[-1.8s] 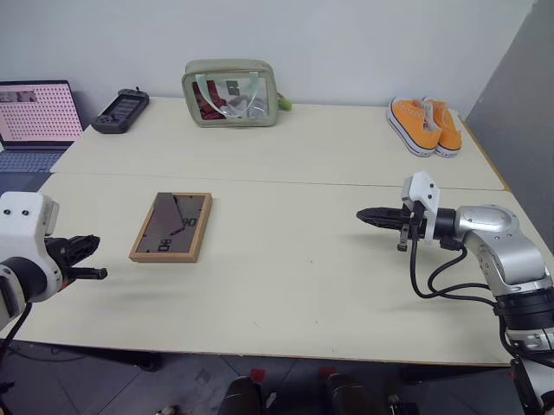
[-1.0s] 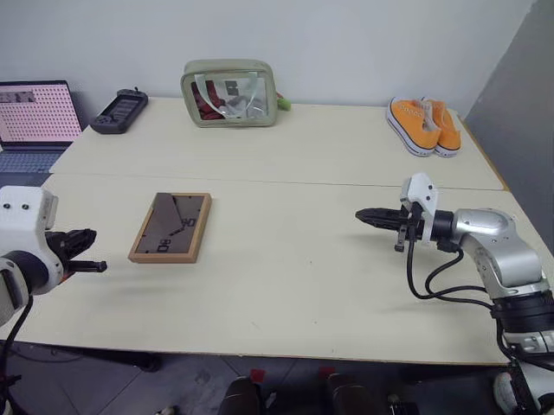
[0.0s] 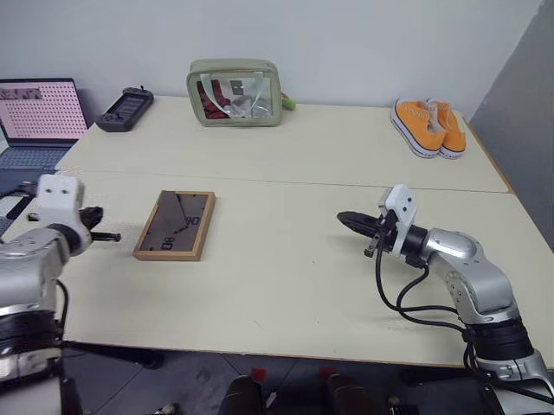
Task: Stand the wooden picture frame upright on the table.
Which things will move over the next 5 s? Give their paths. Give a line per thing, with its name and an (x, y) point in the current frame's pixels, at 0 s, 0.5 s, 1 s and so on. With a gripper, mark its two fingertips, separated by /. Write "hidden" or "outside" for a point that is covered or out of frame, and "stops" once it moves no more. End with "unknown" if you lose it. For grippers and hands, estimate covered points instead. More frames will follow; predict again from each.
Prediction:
wooden picture frame: (176, 225) (214, 224) (251, 223) (288, 227) (308, 233) (307, 234) (309, 233) (306, 233) stops
left gripper: (101, 209)/(103, 213) (160, 208)/(162, 211) (218, 207)/(221, 210) (264, 210)/(266, 213) (276, 218)/(278, 221) (269, 223)/(271, 226) (275, 224)/(276, 226) (261, 226)/(263, 224) (267, 236)/(271, 234) (275, 246)/(281, 242) (281, 246)/(289, 239)
right gripper: (338, 214)/(338, 217) (342, 212)/(342, 215) (346, 210)/(346, 213) (352, 211)/(352, 213) (353, 217)/(352, 220) (345, 222)/(344, 225) (344, 220)/(343, 223) (350, 227)/(349, 230) (352, 230)/(351, 233) (354, 233)/(353, 235) (334, 231)/(333, 233)

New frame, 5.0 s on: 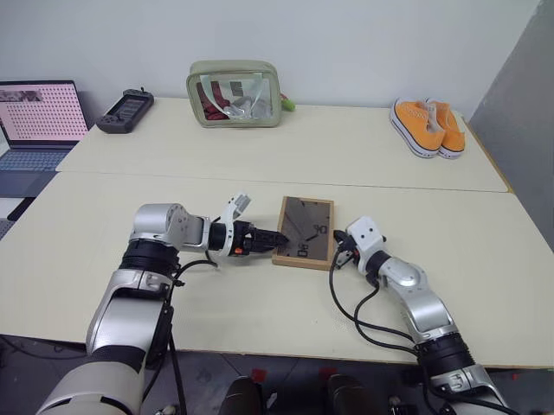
wooden picture frame: (304, 233) (296, 232) (292, 229) (296, 222) (288, 168) (290, 139) (300, 146) (300, 151) (298, 143) (296, 147) (301, 195)
left gripper: (281, 246)/(289, 239) (282, 245)/(290, 238) (282, 243)/(289, 236) (284, 236)/(290, 230) (274, 186)/(280, 184) (270, 161)/(277, 163) (278, 166)/(285, 171) (279, 169)/(286, 173) (278, 161)/(285, 164) (278, 165)/(285, 167) (283, 210)/(288, 208)
right gripper: (334, 231)/(333, 233) (325, 230)/(324, 232) (320, 229)/(319, 231) (324, 227)/(324, 230) (363, 190)/(361, 193) (361, 129)/(347, 139) (318, 126)/(302, 141) (306, 127)/(291, 140) (330, 135)/(315, 150) (365, 152)/(352, 172) (357, 161)/(349, 192)

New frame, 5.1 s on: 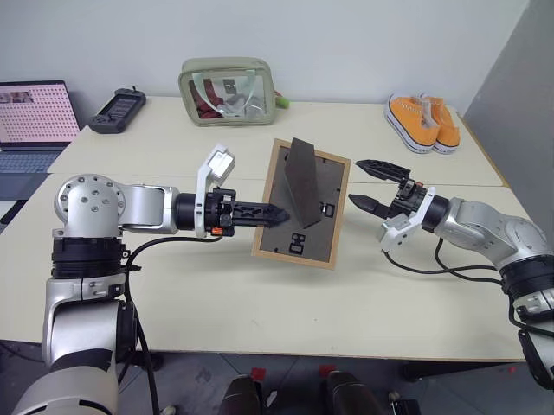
wooden picture frame: (302, 204) (308, 205) (313, 206) (312, 208) (312, 209) (295, 182) (308, 167) (308, 197) (308, 214) (310, 214) (314, 218)
left gripper: (284, 219)/(289, 216) (291, 220)/(296, 217) (296, 220)/(302, 217) (290, 219)/(300, 212) (285, 218)/(297, 206) (256, 205)/(279, 215) (228, 223)/(253, 240) (214, 231)/(238, 249) (214, 228)/(238, 247) (223, 224)/(245, 243) (232, 219)/(255, 239)
right gripper: (356, 163)/(348, 196) (341, 163)/(340, 190) (330, 163)/(333, 178) (329, 166)/(332, 179) (328, 168)/(331, 180) (311, 183)/(304, 192) (308, 200)/(296, 208) (308, 230)/(296, 239) (318, 240)/(305, 254) (331, 232)/(318, 254) (356, 220)/(344, 247)

